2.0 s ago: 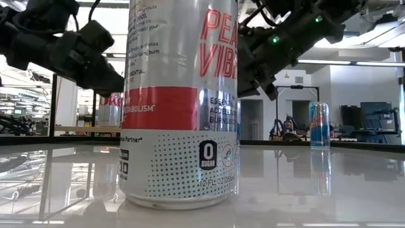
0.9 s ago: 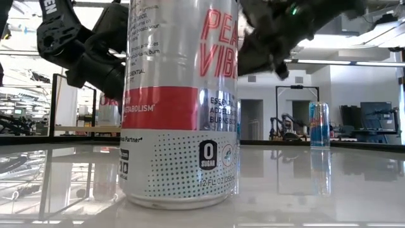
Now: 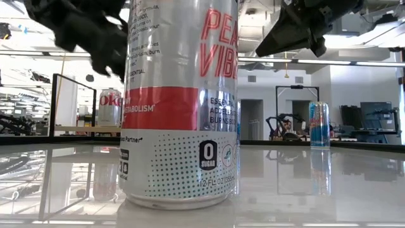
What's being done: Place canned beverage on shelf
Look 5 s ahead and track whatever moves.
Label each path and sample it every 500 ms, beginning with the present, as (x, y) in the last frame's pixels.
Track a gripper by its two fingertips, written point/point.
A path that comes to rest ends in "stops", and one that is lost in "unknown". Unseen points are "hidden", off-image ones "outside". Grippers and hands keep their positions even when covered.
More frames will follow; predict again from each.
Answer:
robot's left gripper: (183, 95)/(183, 95) (172, 59)/(172, 59) (179, 68)/(175, 68) (185, 72)/(181, 68) (194, 83)/(191, 80) (195, 98)/(191, 94) (193, 96)/(191, 93) (162, 71)/(163, 71) (145, 85)/(149, 86) (142, 87)/(149, 88) (140, 65)/(148, 64)

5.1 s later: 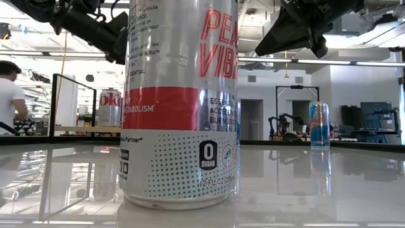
silver Diet Coke can: hidden hidden hidden hidden (125, 103) (116, 103) (110, 103) (107, 103) (103, 103) (100, 103) (96, 103)
robot's left gripper: (142, 64)/(150, 62) (159, 63)/(161, 64) (166, 81)/(166, 81) (151, 88)/(151, 88) (140, 88)/(140, 88) (131, 89)/(131, 89) (123, 87)/(123, 87) (118, 82)/(118, 82) (127, 82)/(127, 82) (118, 92)/(118, 92) (111, 91)/(111, 91)

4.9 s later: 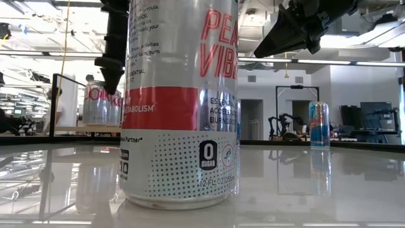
silver Diet Coke can: (97, 103) (93, 103) (91, 103) stops
robot's left gripper: (112, 92)/(112, 92) (106, 89)/(106, 89) (104, 89)/(104, 89) (106, 87)/(106, 87) (132, 46)/(132, 46) (132, 28)/(132, 28) (136, 36)/(136, 35) (128, 47)/(122, 43) (126, 55)/(120, 51) (120, 47)/(113, 43) (105, 6)/(100, 1)
robot's right gripper: (255, 55)/(256, 55) (255, 55)/(256, 55) (255, 55)/(256, 55) (255, 55)/(256, 55) (255, 54)/(255, 55) (251, 50)/(251, 50) (248, 58)/(248, 58) (264, 53)/(265, 56) (273, 49)/(273, 52) (256, 53)/(257, 54) (233, 65)/(238, 70)

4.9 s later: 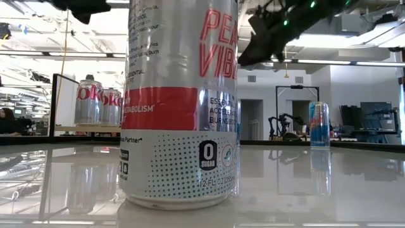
robot's left gripper: (111, 8)/(107, 4) (98, 21)/(92, 15) (98, 20)/(93, 14) (97, 21)/(92, 15) (97, 21)/(91, 16) (95, 23)/(90, 17) (94, 24)/(89, 19) stops
robot's right gripper: (236, 62)/(239, 65) (223, 77)/(232, 83) (222, 96)/(231, 99) (220, 100)/(229, 103) (221, 79)/(229, 83) (225, 89)/(232, 90) (221, 96)/(231, 97) (221, 99)/(232, 101) (221, 107)/(231, 108) (230, 96)/(236, 96) (229, 24)/(236, 27)

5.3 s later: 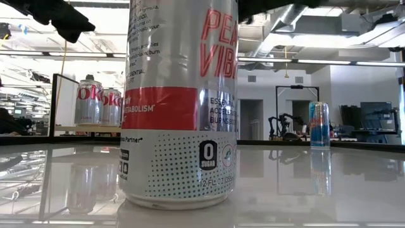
robot's left gripper: (95, 28)/(89, 23) (91, 34)/(86, 29) (91, 34)/(86, 29) (91, 34)/(86, 29) (91, 34)/(86, 29) (91, 35)/(86, 29) (89, 33)/(83, 27) (91, 35)/(86, 29) (120, 54)/(118, 51) (148, 71)/(148, 71) (152, 91)/(152, 91)
robot's right gripper: (201, 13)/(209, 17) (142, 54)/(152, 57) (135, 78)/(145, 81) (135, 80)/(150, 85) (145, 59)/(158, 66) (191, 36)/(200, 43) (232, 50)/(241, 56) (258, 35)/(268, 45) (266, 46)/(280, 49) (262, 54)/(275, 56) (262, 54)/(274, 55)

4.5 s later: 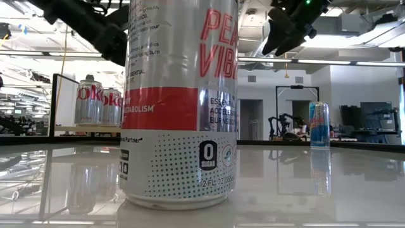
robot's left gripper: (148, 71)/(148, 71) (152, 91)/(152, 91) (153, 100)/(153, 100) (148, 104)/(148, 104) (147, 102)/(147, 102) (144, 103)/(144, 103) (145, 101)/(145, 101) (143, 101)/(143, 101) (145, 99)/(145, 99) (149, 95)/(149, 95) (137, 92)/(137, 92)
robot's right gripper: (262, 54)/(275, 56) (262, 54)/(274, 55) (259, 51)/(273, 53) (260, 52)/(273, 54) (259, 52)/(272, 54) (259, 51)/(272, 54) (258, 50)/(271, 53) stops

